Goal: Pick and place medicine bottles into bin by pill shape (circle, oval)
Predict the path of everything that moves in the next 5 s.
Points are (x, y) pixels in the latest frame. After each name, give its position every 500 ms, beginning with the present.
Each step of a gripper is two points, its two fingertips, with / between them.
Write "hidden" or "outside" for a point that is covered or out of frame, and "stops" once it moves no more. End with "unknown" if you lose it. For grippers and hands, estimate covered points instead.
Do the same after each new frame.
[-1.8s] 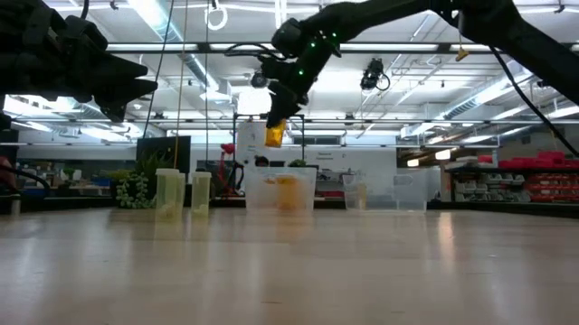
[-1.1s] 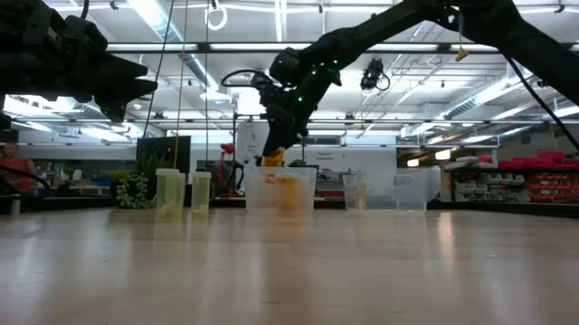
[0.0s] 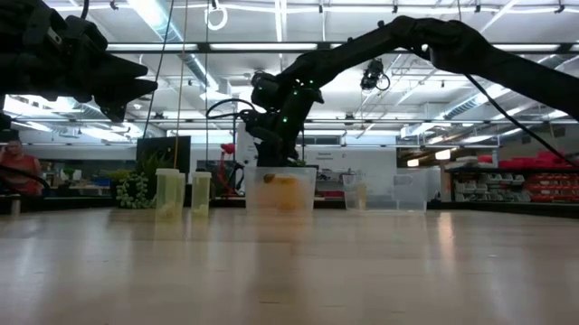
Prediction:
right gripper: (265, 182)/(274, 183) (260, 183)/(277, 184) (257, 176)/(272, 178) (244, 162)/(255, 163) (223, 140)/(233, 143) (201, 144)/(211, 151) (193, 162)/(205, 167) (187, 183)/(202, 184) (188, 190)/(202, 190) stops

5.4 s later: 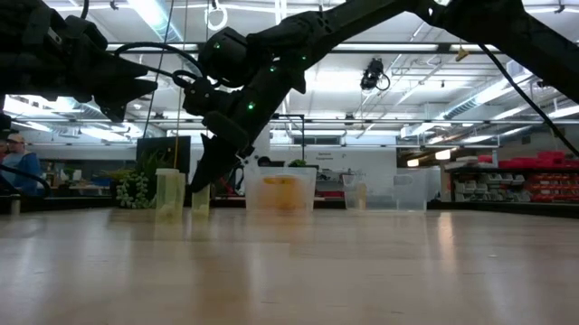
pale yellow medicine bottle: (201, 193) (212, 171) (224, 149) (235, 127) (255, 97) (283, 109) (310, 121) (339, 134) (370, 149) (378, 178) (375, 189)
right gripper: (193, 191)/(201, 190) (204, 169)/(213, 169) (216, 147)/(224, 147) (228, 125)/(236, 125) (249, 91)/(256, 94) (276, 104)/(284, 106) (304, 117)/(312, 118) (333, 131)/(341, 131) (363, 146)/(372, 147) (372, 175)/(382, 175) (368, 185)/(378, 185)

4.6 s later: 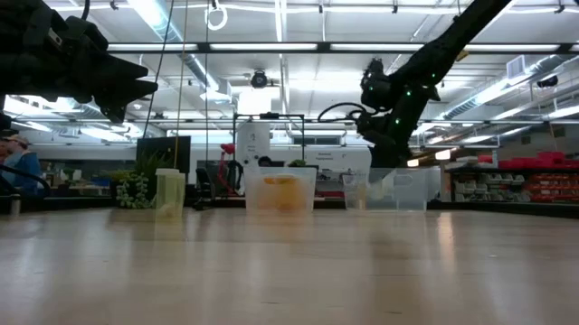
right gripper: (371, 182)/(381, 182) (367, 186)/(377, 186) (373, 195)/(383, 194) (367, 188)/(378, 188) (361, 181)/(373, 182) (348, 170)/(360, 172) (331, 155)/(342, 158) (318, 145)/(329, 150) (308, 127)/(317, 134) (298, 103)/(306, 112) (287, 79)/(295, 89)

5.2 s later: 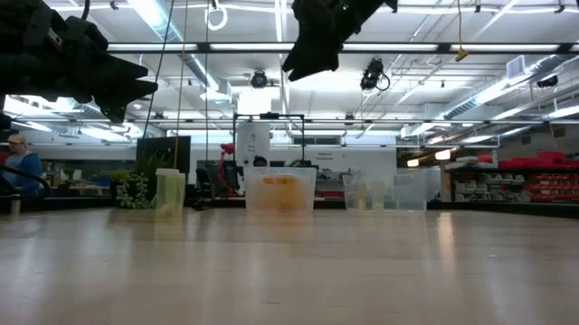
right gripper: (283, 70)/(290, 80) (245, 135)/(255, 143) (230, 112)/(241, 122) (228, 114)/(239, 125) (214, 119)/(226, 130) (201, 124)/(212, 136) (186, 124)/(198, 137) (169, 106)/(181, 118) (143, 137)/(157, 145) (138, 129)/(153, 139) (141, 150)/(155, 158)

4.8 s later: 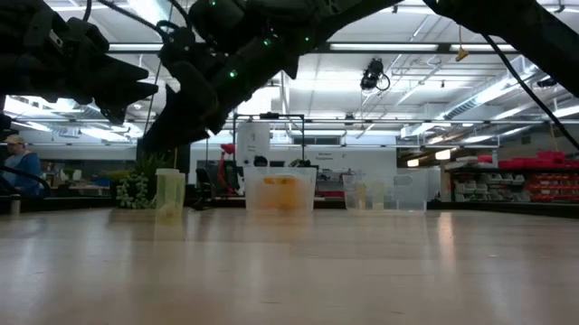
right gripper: (138, 145)/(153, 153) (145, 158)/(159, 164) (151, 171)/(165, 175) (157, 182)/(170, 183) (162, 183)/(171, 184) (170, 160)/(177, 163) (187, 139)/(195, 144) (174, 146)/(183, 150) (167, 137)/(178, 144) (160, 122)/(174, 132) (156, 122)/(172, 132)

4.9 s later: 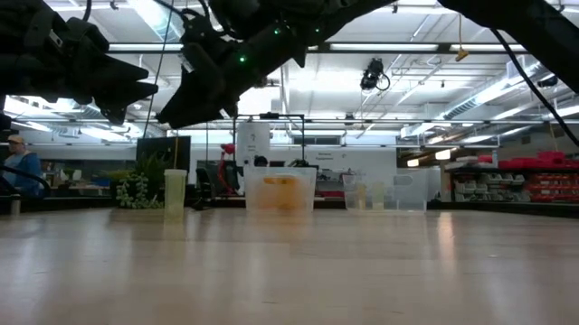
pale yellow medicine bottle: (175, 194) (175, 194) (175, 194) (175, 194) (175, 194) (183, 187) (201, 171) (217, 151) (239, 132) (265, 122) (292, 137)
right gripper: (157, 117)/(173, 128) (152, 139)/(169, 147) (150, 164)/(168, 168) (160, 186)/(175, 186) (166, 190)/(176, 190) (174, 184)/(184, 184) (192, 166)/(202, 168) (209, 147)/(218, 149) (232, 128)/(242, 130) (259, 119)/(268, 121) (286, 135)/(295, 136)

